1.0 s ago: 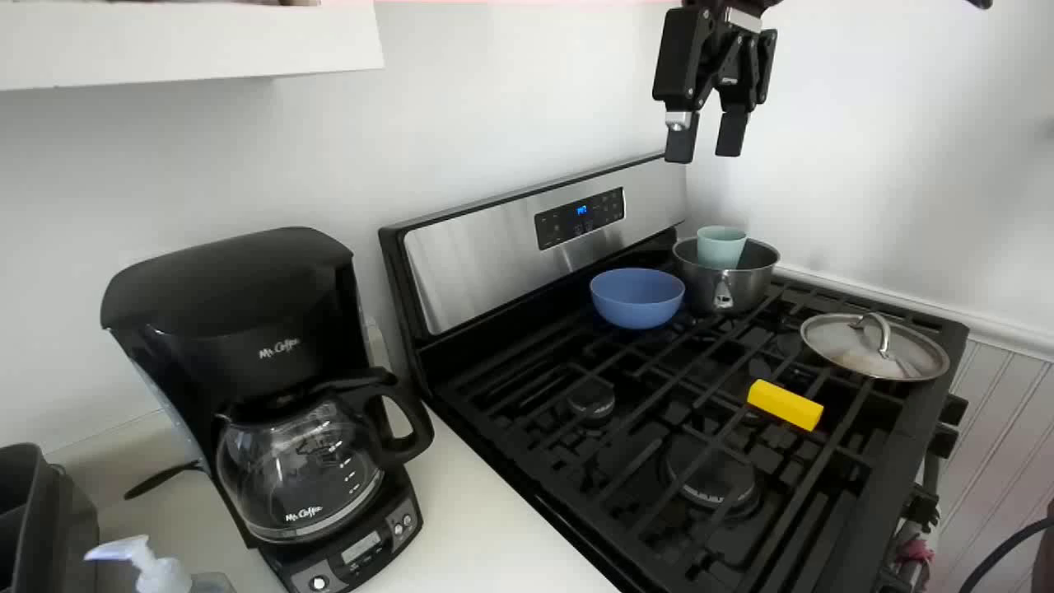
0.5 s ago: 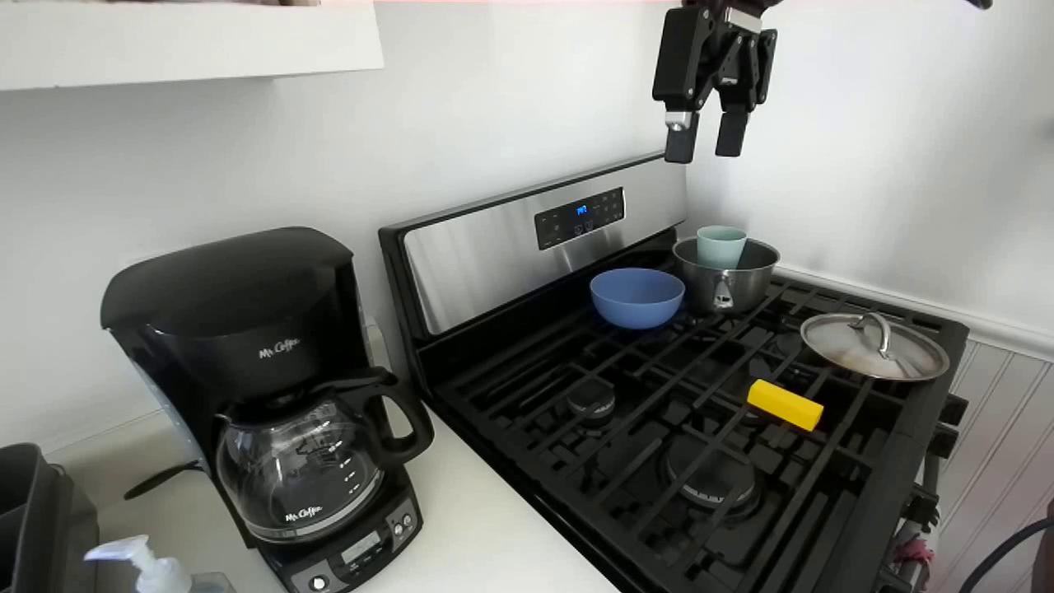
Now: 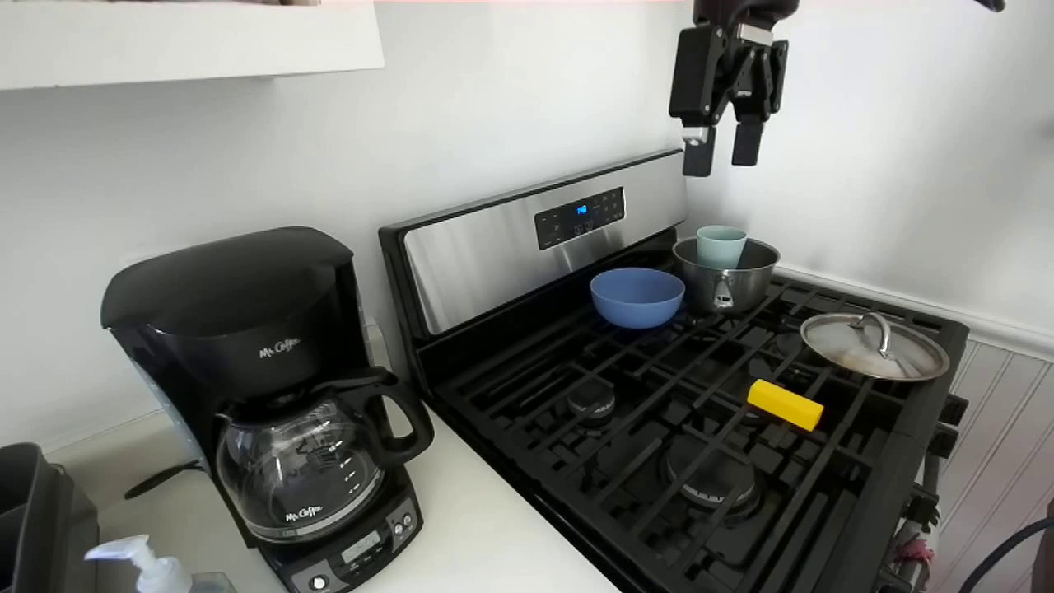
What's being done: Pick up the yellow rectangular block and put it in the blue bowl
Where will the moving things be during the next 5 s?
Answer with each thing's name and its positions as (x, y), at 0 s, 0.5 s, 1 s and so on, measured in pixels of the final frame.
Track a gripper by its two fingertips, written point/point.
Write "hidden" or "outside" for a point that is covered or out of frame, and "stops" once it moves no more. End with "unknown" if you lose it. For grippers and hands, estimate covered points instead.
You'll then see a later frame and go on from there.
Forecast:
yellow rectangular block: (786, 404) (786, 404) (786, 404) (786, 404) (786, 404) (786, 404) (786, 404) (786, 404) (784, 402) (778, 380) (742, 321)
gripper: (741, 162)/(696, 171) (836, 239)/(801, 262) (856, 278)/(821, 304) (849, 312)/(830, 342) (851, 356)/(829, 388) (842, 371)/(816, 403) (824, 377)/(797, 409) (810, 393)/(790, 412) (803, 400)/(790, 414) (789, 383)/(780, 394) (799, 351)/(792, 362)

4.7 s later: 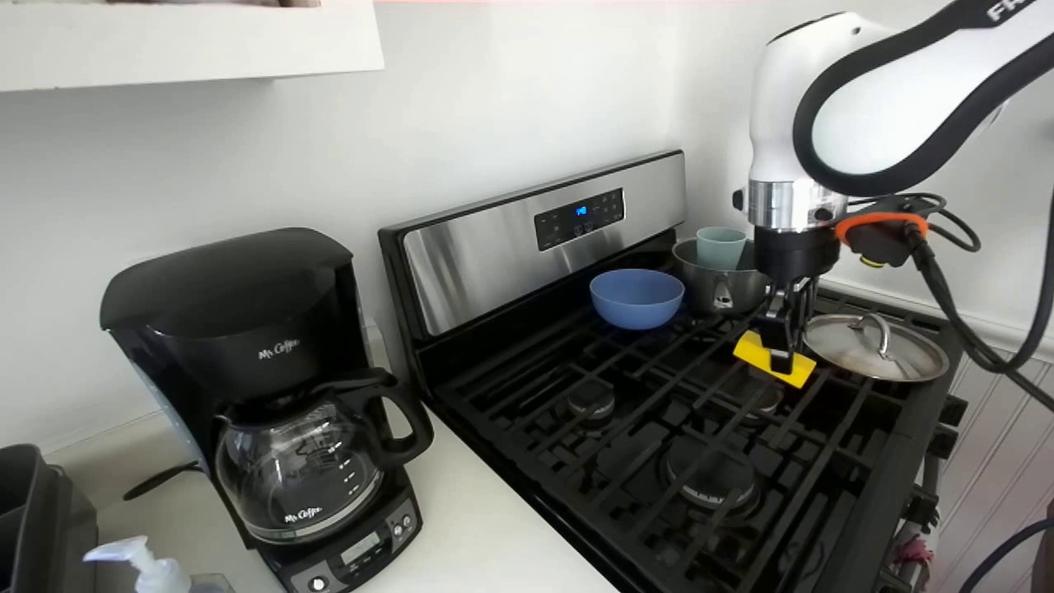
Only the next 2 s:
yellow rectangular block: (774, 359) (713, 289) (658, 223) (646, 237) (644, 259)
gripper: (789, 357)/(781, 369) (750, 320)/(740, 329) (669, 228)/(655, 230) (656, 242)/(641, 242) (650, 264)/(635, 263)

